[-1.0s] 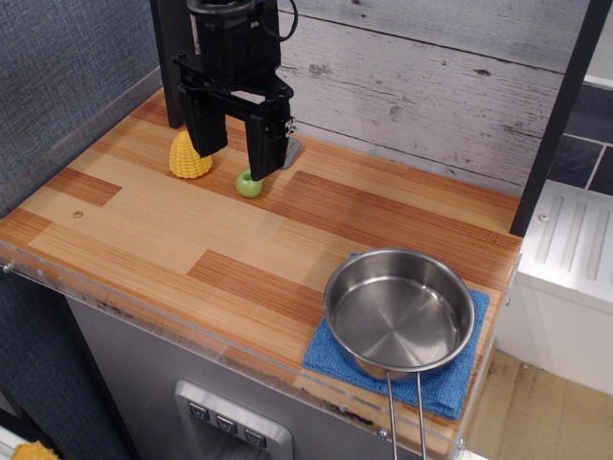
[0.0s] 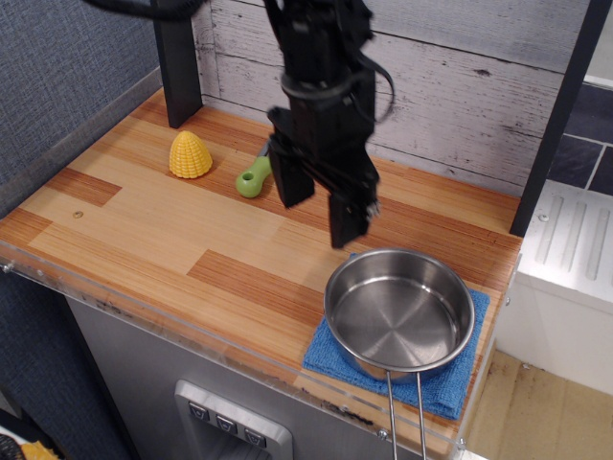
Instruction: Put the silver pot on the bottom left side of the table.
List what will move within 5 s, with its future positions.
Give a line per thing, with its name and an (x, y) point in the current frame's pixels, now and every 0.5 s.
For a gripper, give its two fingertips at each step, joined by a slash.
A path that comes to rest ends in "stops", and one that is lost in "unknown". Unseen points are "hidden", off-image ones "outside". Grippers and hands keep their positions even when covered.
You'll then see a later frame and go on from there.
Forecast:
silver pot: (399, 320) (399, 320) (399, 320) (397, 290) (390, 241) (236, 216) (109, 208) (98, 201) (91, 211) (92, 214) (93, 217)
black robot gripper: (296, 202)/(347, 243) (319, 237)/(356, 265) (342, 271)/(365, 287) (335, 246)/(349, 255) (319, 198)/(331, 205) (176, 185)/(190, 191) (51, 183)/(67, 189) (42, 179)/(58, 185) (35, 190)/(52, 196) (64, 153)/(106, 164) (143, 126)/(197, 142)

